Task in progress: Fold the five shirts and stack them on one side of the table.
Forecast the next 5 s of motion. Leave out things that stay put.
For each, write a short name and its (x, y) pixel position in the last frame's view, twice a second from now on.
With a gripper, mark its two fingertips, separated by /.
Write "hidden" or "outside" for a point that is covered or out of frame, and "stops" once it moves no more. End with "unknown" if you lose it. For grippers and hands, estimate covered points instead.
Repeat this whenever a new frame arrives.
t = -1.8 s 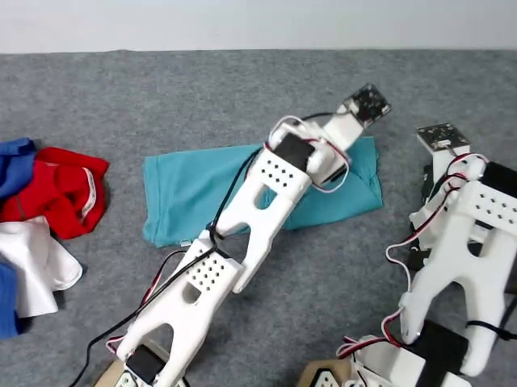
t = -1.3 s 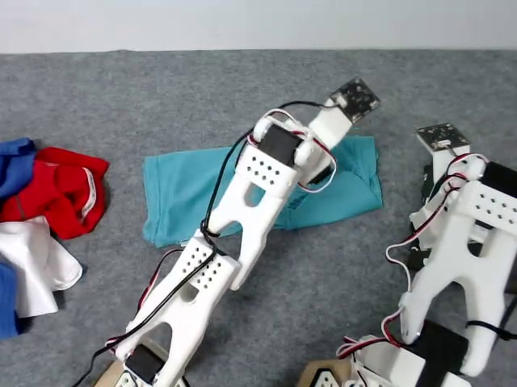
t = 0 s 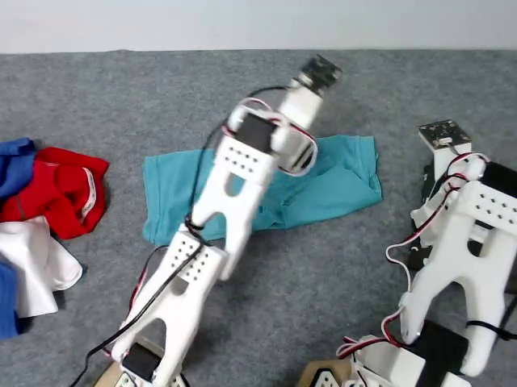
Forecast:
teal shirt: (260, 188) (260, 188) (260, 188) (260, 188) (260, 188) (260, 188) (262, 187) (258, 186) (250, 184) (265, 184) (279, 186)
left gripper: (289, 165)/(278, 158) (199, 162)/(178, 158) (151, 190)/(122, 184) (159, 204)/(134, 198) (166, 204)/(143, 200) (173, 209)/(151, 202) (171, 207)/(159, 202) (170, 190)/(164, 188) (171, 168)/(164, 165) (233, 166)/(227, 162) (298, 185)/(289, 178)
right gripper: (434, 234)/(447, 232) (437, 235)/(450, 233) (441, 235)/(454, 234) (441, 235)/(454, 234) (441, 235)/(454, 234) (441, 235)/(454, 234) (441, 235)/(454, 234) (443, 236)/(455, 234) stops

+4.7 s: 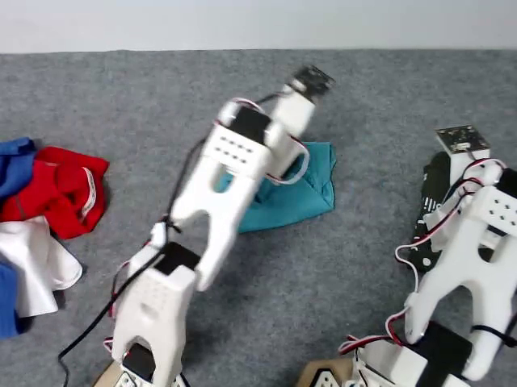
teal shirt: (278, 185) (280, 186) (280, 186) (280, 186) (280, 186) (285, 189) (290, 191) stops
left gripper: (275, 170)/(269, 166) (313, 194)/(302, 185) (289, 169)/(271, 160) (211, 161)/(192, 153) (107, 202)/(86, 200) (68, 237)/(46, 236) (47, 258)/(24, 258) (48, 259)/(26, 259) (48, 260)/(25, 260) (45, 263)/(24, 263) (45, 265)/(24, 265)
right gripper: (446, 237)/(459, 235) (446, 237)/(459, 235) (433, 233)/(446, 231) (373, 189)/(388, 185) (304, 192)/(320, 185) (290, 201)/(302, 196) (284, 210)/(293, 207) (288, 222)/(297, 218) (302, 219)/(312, 215) (334, 192)/(348, 187) (349, 173)/(367, 168)

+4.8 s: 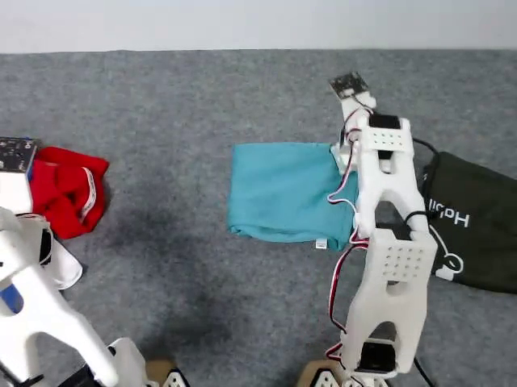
teal shirt: (293, 193) (293, 193) (295, 193) (293, 189) (290, 186) (287, 185) (287, 185) (287, 185) (287, 185) (285, 185) (280, 183)
left gripper: (44, 264)/(23, 264) (51, 270)/(30, 269) (55, 271)/(34, 269) (55, 270)/(33, 268) (54, 269)/(33, 267) (53, 268)/(32, 266) (101, 232)/(79, 229) (189, 188)/(168, 183) (239, 170)/(222, 165) (236, 163)/(227, 159) (222, 162)/(217, 158)
right gripper: (353, 176)/(369, 170) (341, 171)/(360, 168) (340, 169)/(354, 168) (331, 155)/(340, 154) (322, 149)/(330, 148) (314, 146)/(326, 144) (337, 141)/(354, 140) (393, 141)/(410, 142) (420, 139)/(437, 142) stops

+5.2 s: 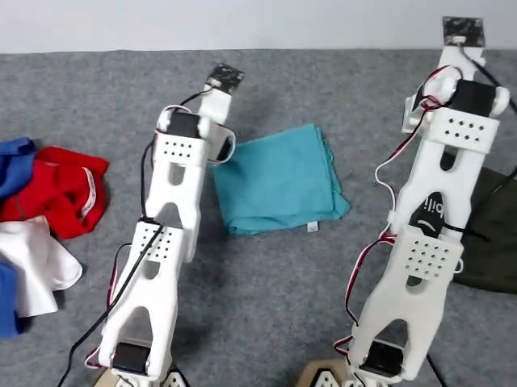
teal shirt: (277, 182) (275, 182) (274, 185) (273, 188) (273, 188) (274, 188) (278, 188) (282, 188) stops
left gripper: (218, 163)/(212, 160) (238, 153)/(221, 148) (233, 197)/(220, 191) (228, 222)/(217, 215) (227, 173)/(212, 165) (150, 167)/(133, 164) (134, 183)/(118, 182) (134, 184)/(118, 183) (135, 189)/(120, 187) (136, 193)/(121, 191) (137, 193)/(121, 191)
right gripper: (420, 140)/(437, 143) (420, 141)/(437, 143) (417, 149)/(434, 151) (405, 154)/(422, 155) (357, 151)/(374, 148) (302, 176)/(319, 172) (299, 202)/(314, 197) (314, 193)/(329, 187) (310, 197)/(327, 193) (306, 201)/(325, 198) (308, 203)/(318, 200)

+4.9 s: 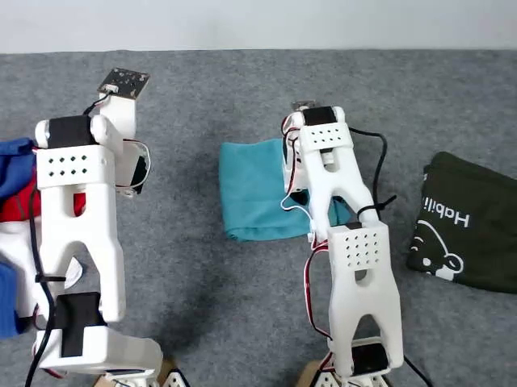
teal shirt: (282, 189) (302, 188) (327, 177) (332, 172) (332, 172) (332, 172) (331, 171) (343, 177) (402, 171) (444, 189) (465, 201)
right gripper: (301, 205)/(312, 202) (337, 195)/(345, 192) (372, 178)/(377, 173) (373, 163)/(386, 156) (345, 166)/(365, 168) (330, 178)/(352, 185) (330, 183)/(338, 185) (343, 189)/(350, 190) (402, 169)/(409, 171) (443, 192)/(450, 193) (475, 206)/(482, 207)

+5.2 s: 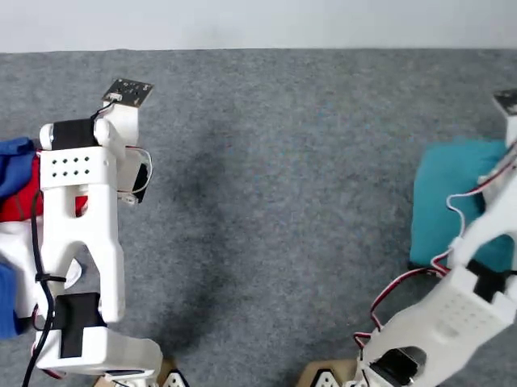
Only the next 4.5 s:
teal shirt: (473, 206) (473, 213) (474, 220) (474, 223) stops
left gripper: (139, 202)/(124, 200) (139, 202)/(124, 200) (139, 202)/(124, 200) (139, 202)/(124, 200) (128, 203)/(111, 202) (111, 205)/(92, 205) outside outside outside outside
right gripper: (488, 211)/(495, 213) (496, 218)/(504, 220) (504, 224)/(514, 227) (501, 234)/(514, 239) outside outside (418, 240)/(435, 242) (414, 242)/(430, 244) stops

